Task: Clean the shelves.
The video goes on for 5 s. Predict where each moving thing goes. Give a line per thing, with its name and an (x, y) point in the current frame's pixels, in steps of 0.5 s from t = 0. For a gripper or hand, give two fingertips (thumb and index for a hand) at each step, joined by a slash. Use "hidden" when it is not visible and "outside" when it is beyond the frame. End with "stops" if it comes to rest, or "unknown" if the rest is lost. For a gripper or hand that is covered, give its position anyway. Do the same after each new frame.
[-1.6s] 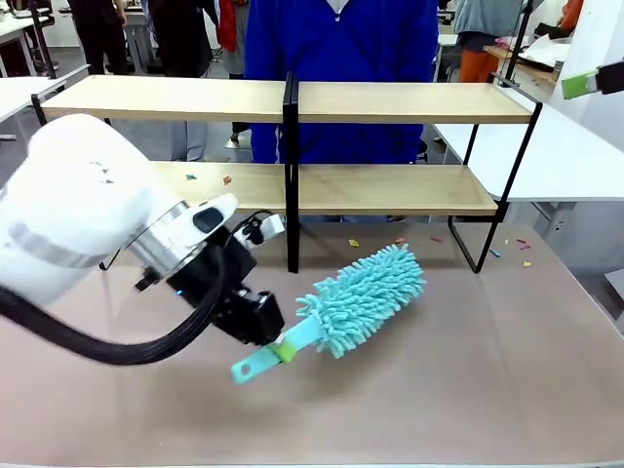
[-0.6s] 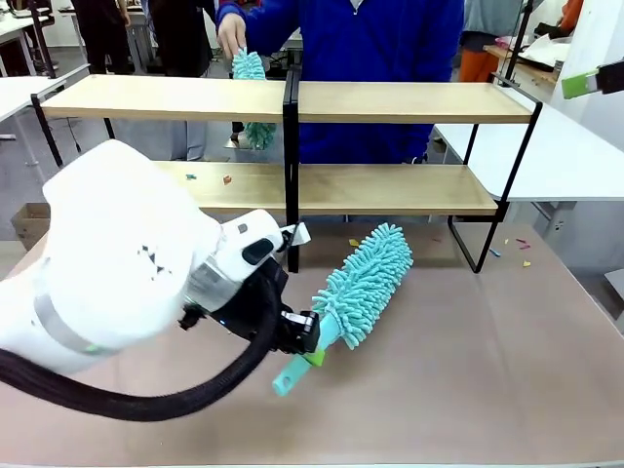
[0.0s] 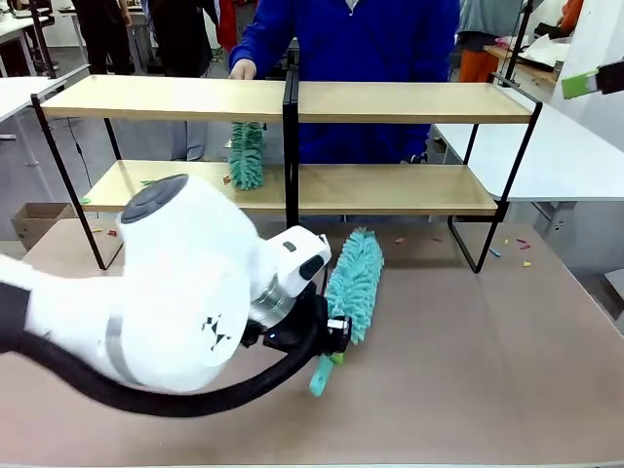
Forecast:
turquoise microfiber duster: (351, 297) (349, 280) (346, 264) (349, 262) (373, 262) (404, 261) (431, 261) (461, 259) (474, 254) (473, 257) (438, 274)
turquoise microfiber duster: (248, 142) (192, 141) (135, 144) hidden (255, 146) hidden hidden (252, 160) (224, 122) hidden (132, 150)
red paper scrap: (227, 179) hidden hidden (246, 309) stops
orange-red paper scrap: (400, 240) (400, 240) (400, 240) (400, 240) hidden hidden hidden hidden hidden hidden (483, 248)
thin red paper scrap: (436, 239) (436, 239) (436, 239) (436, 239) (436, 239) hidden hidden hidden hidden hidden (491, 248)
human hand on the left: (248, 82)/(237, 87) (211, 81)/(200, 84) (178, 81)/(166, 83) (172, 79)/(160, 81) (217, 92)/(206, 97) outside outside outside (213, 76)/(202, 82) (201, 89)/(189, 93) (183, 92)/(171, 96)
robot's left gripper: (340, 361)/(333, 361) (342, 314)/(335, 314) (346, 306)/(339, 307) (353, 311)/(346, 311) (376, 315)/(370, 315) (414, 313)/(407, 313) (446, 316)/(439, 316) (479, 313)/(472, 313) (482, 302)/(475, 303) (467, 292)/(460, 293) (423, 321)/(415, 321)

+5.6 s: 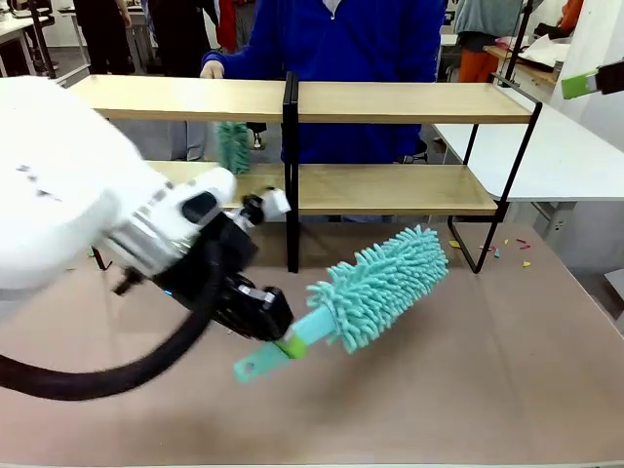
turquoise microfiber duster: (363, 297) (354, 280) (360, 273) (385, 277) (397, 270) (383, 261) (403, 255) (445, 261) (456, 255) (468, 249) (439, 251)
turquoise microfiber duster: (231, 139) hidden hidden (359, 219) hidden hidden hidden hidden hidden hidden hidden
robot's left gripper: (303, 348)/(298, 348) (284, 321)/(279, 320) (288, 326)/(282, 326) (352, 318)/(346, 319) (377, 307)/(370, 308) (375, 298)/(368, 299) (399, 293)/(393, 293) (443, 302)/(436, 303) (456, 287)/(449, 288) (469, 280)/(462, 281) (447, 289)/(440, 290)

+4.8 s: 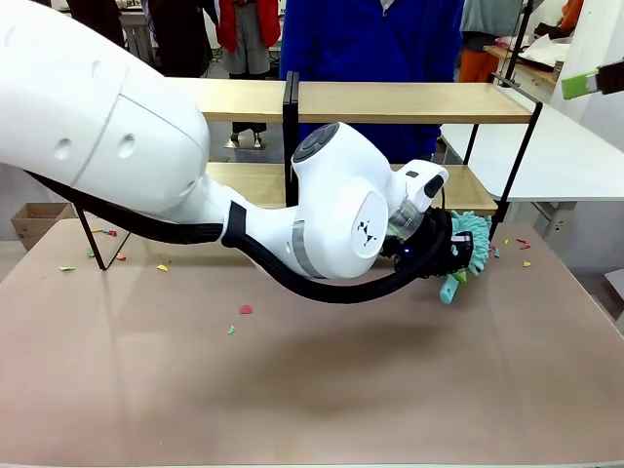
turquoise microfiber duster: (465, 249) (399, 255) (333, 261) (272, 192) (262, 176) (265, 175) (268, 179) (257, 210) (172, 191) (29, 63) (33, 71)
robot's left gripper: (464, 280)/(458, 281) (423, 314)/(415, 315) (309, 321)/(302, 321) (213, 220)/(208, 221) (208, 217)/(204, 218) (211, 216)/(206, 217) (211, 215)/(206, 216) (188, 262)/(185, 261) outside outside outside

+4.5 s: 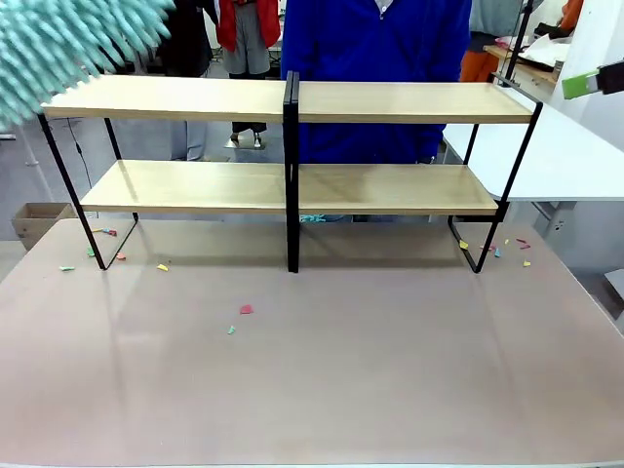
turquoise microfiber duster: (29, 63) (33, 71) (38, 79) (41, 86) (41, 88) (57, 217) (73, 347) (102, 356) (131, 364) (137, 366) (137, 366)
robot's left gripper: outside outside outside outside outside outside outside outside/(18, 316) outside outside outside
robot's right gripper: (602, 79)/(568, 89) (602, 79)/(568, 89) (602, 79)/(568, 89) (602, 79)/(568, 89) (602, 79)/(568, 89) (513, 168)/(490, 165) (542, 274)/(512, 245) (515, 262)/(486, 239) (518, 261)/(490, 238) (516, 245)/(492, 210) (555, 170)/(569, 98)

